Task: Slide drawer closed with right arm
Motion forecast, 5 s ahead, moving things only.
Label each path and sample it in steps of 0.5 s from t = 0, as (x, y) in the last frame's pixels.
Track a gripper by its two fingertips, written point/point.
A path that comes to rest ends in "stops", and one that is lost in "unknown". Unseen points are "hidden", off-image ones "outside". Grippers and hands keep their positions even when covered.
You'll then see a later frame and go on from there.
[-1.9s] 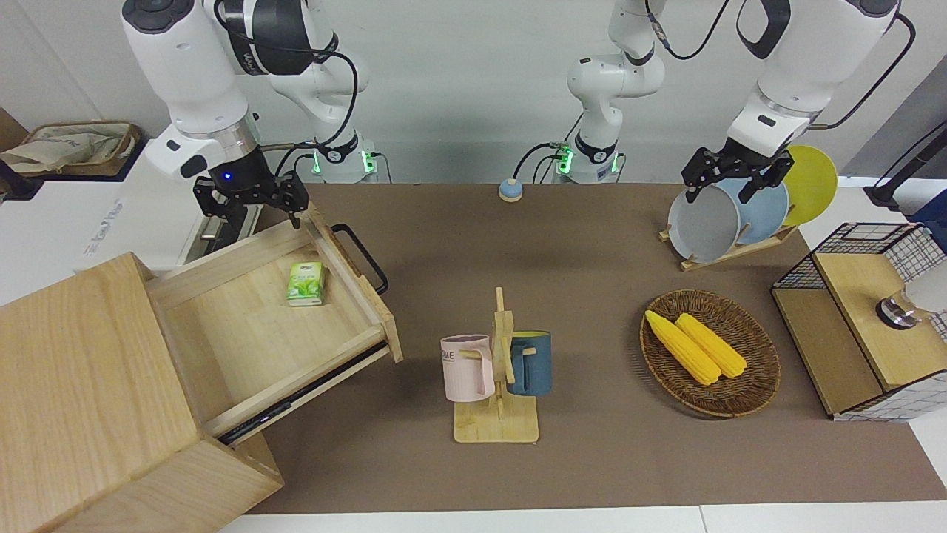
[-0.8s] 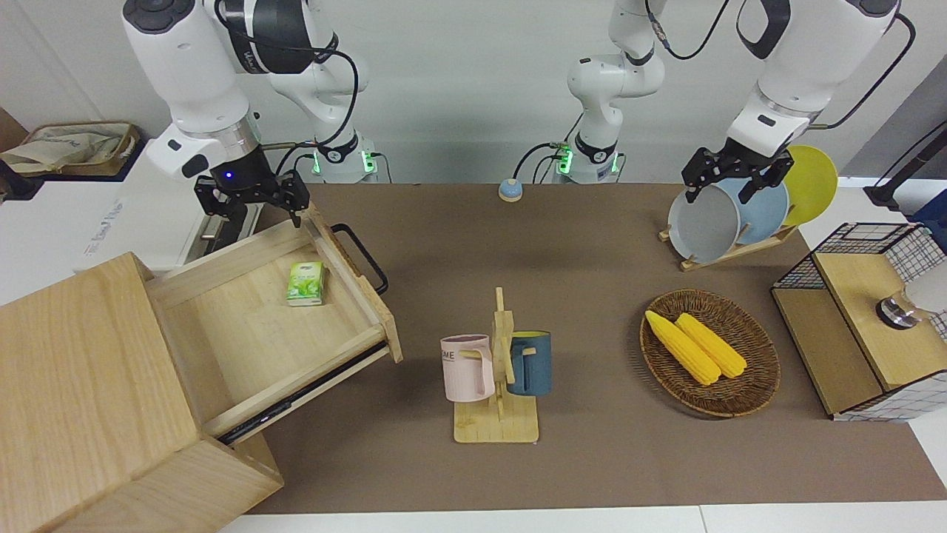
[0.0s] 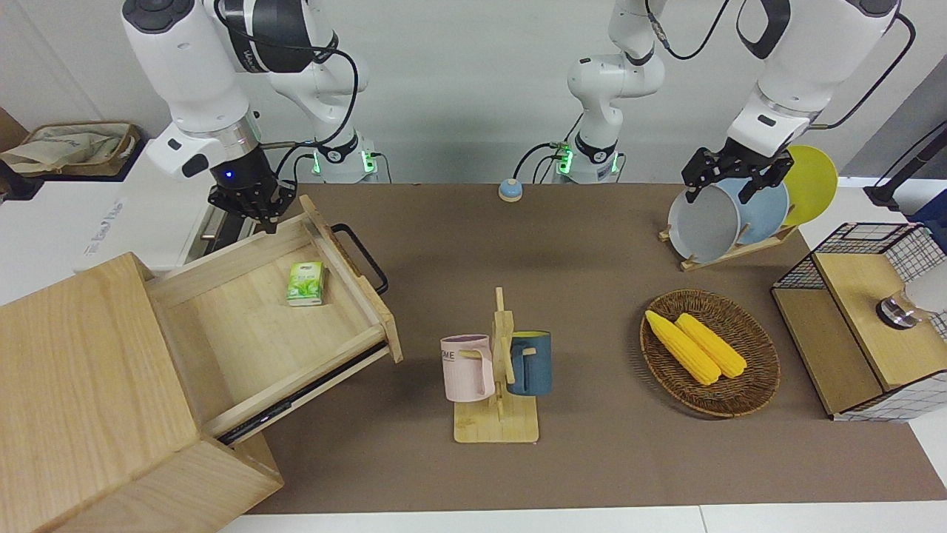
left gripper: (262, 230)/(272, 231) (261, 220)/(269, 221) (259, 210)/(267, 211) (257, 179)/(264, 180) (261, 171)/(269, 172) (292, 168)/(299, 169) (348, 176)/(354, 177) (392, 207)/(398, 207) (398, 247)/(404, 247) (394, 257)/(400, 257) (388, 267)/(394, 267)

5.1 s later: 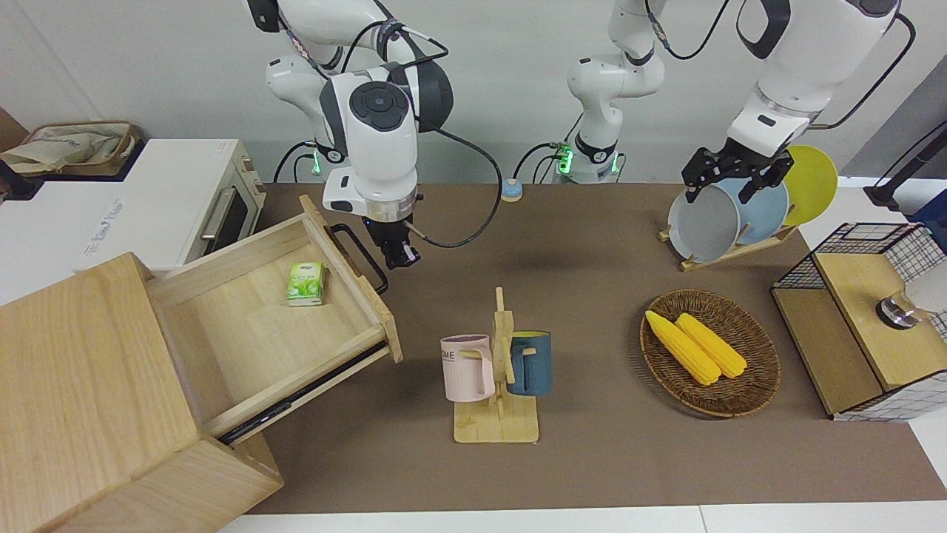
wooden drawer with black handle: (271, 314) (264, 318) (250, 326) (236, 333) (181, 364) (150, 381) (134, 389) (125, 394) stops
small green box: (306, 283) (298, 287) (281, 295) (267, 302) (207, 331) (173, 348) hidden hidden hidden hidden hidden
left gripper: (388, 268)/(394, 268) (374, 282)/(380, 280) (358, 290)/(364, 289) (344, 297)/(350, 296) (286, 313)/(292, 311) (253, 326)/(259, 325) (238, 332)/(244, 330) (229, 336)/(235, 335) (231, 339)/(237, 337) (254, 335)/(260, 334) (290, 318)/(296, 317)

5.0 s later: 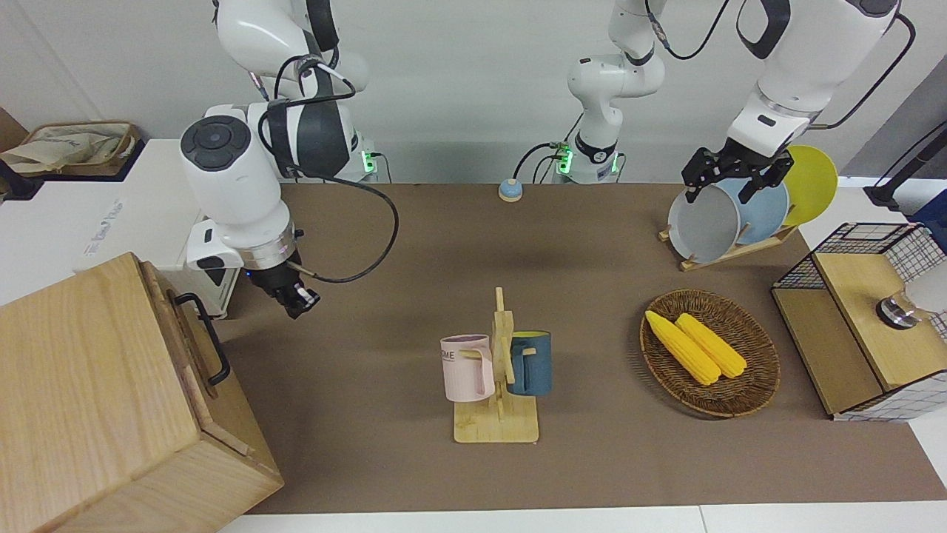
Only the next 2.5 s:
left gripper: (290, 318)/(296, 317) (292, 277)/(298, 277) (272, 232)/(278, 232) (272, 221)/(287, 221) (251, 211)/(304, 211) (249, 207)/(308, 207)

